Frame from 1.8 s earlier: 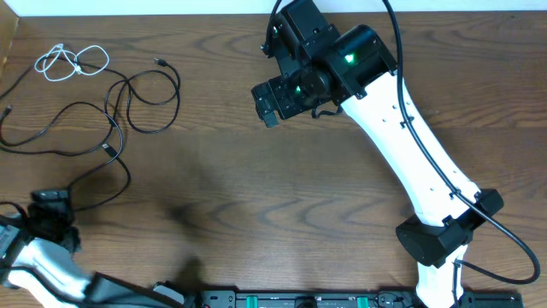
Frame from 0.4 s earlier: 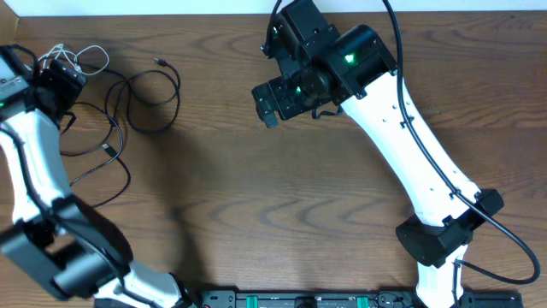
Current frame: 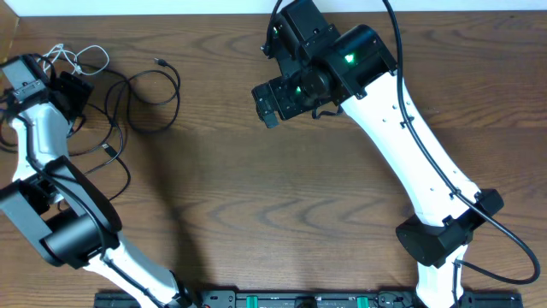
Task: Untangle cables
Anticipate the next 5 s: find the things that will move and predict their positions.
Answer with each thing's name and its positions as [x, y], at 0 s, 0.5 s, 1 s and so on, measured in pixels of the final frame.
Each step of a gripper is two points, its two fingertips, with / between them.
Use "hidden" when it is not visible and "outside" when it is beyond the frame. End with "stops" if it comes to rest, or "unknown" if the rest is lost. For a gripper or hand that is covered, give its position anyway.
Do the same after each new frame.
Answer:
short black cable: [70, 154] [70, 154] [71, 157] [74, 166] [76, 191] [77, 222] stops
robot's left gripper: [67, 119]/[83, 89] [72, 124]/[87, 94] [85, 110]/[86, 108] [43, 80]/[44, 78] [31, 153]/[31, 152] [37, 187]/[36, 186] [77, 177]/[75, 164] [75, 185]/[73, 145] [114, 142]/[137, 107] [192, 143]/[225, 130] [189, 183]/[235, 178]
robot's right gripper: [260, 112]/[303, 94] [259, 110]/[303, 94] [258, 109]/[302, 92] [259, 109]/[302, 93] [263, 116]/[306, 99] [262, 115]/[306, 98] [263, 115]/[306, 98] [270, 119]/[314, 101] [332, 101]/[383, 90] [416, 162]/[480, 154] [435, 190]/[499, 194]

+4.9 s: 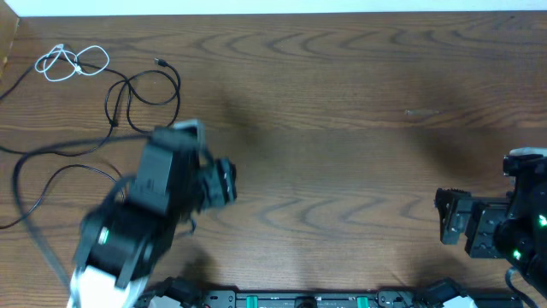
robot's left gripper: [199, 174]/[234, 169] [174, 192]/[223, 184] stops
robot's right gripper: [437, 192]/[501, 194] [433, 190]/[496, 193] [433, 195]/[497, 198] [444, 188]/[510, 195] [427, 168]/[486, 166] [410, 171]/[461, 168] [405, 171]/[453, 169] stops

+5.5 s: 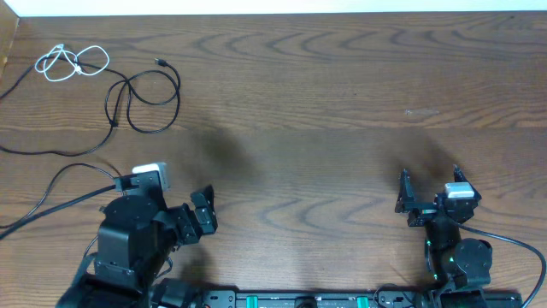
robot's left gripper: [163, 196]/[211, 189] [173, 183]/[219, 187] [168, 175]/[212, 178] [165, 167]/[210, 171] [169, 172]/[213, 175] stops

